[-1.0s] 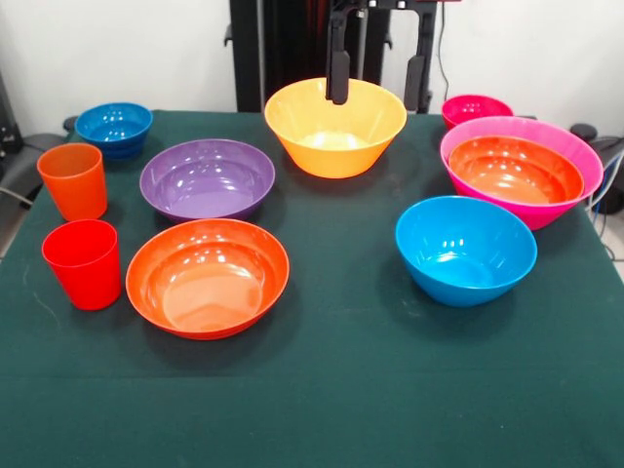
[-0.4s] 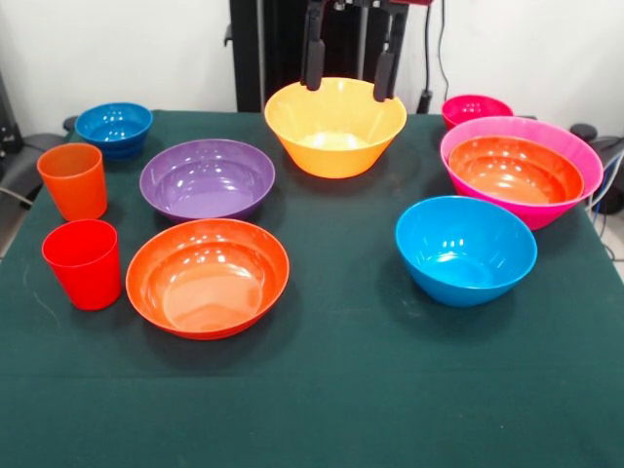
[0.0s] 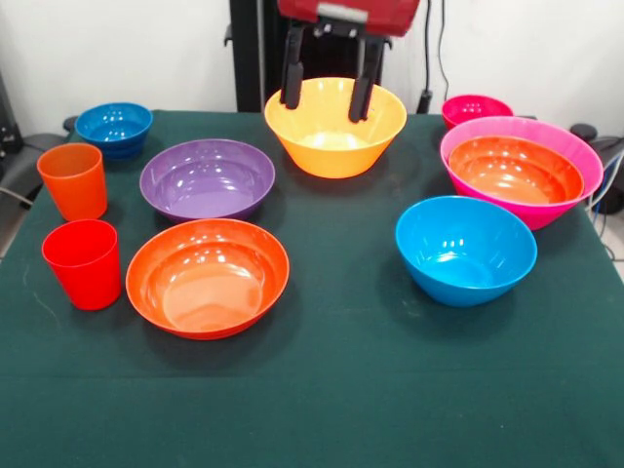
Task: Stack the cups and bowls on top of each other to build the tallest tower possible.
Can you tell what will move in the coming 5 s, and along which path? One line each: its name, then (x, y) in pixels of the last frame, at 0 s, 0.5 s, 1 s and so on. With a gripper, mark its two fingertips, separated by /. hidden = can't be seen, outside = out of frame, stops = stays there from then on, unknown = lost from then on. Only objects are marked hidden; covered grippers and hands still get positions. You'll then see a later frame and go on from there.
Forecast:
gripper: (345, 128)/(297, 117) (301, 160)/(259, 148) (293, 187)/(253, 175) (310, 175)/(268, 163) (329, 168)/(287, 157) (339, 174)/(298, 162) (331, 180)/(293, 167) (353, 176)/(317, 164) (390, 168)/(353, 157) (411, 187)/(373, 178) (416, 235)/(378, 227)

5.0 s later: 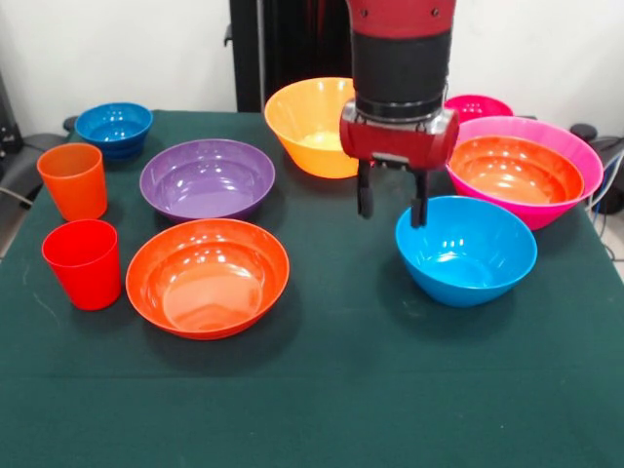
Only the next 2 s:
large blue bowl: (465, 251) (465, 251) (465, 251) (465, 251) (488, 256)
gripper: (416, 225)/(377, 217) (424, 258)/(386, 251) (433, 271)/(397, 264) (436, 272)/(400, 265) (418, 268)/(418, 268)

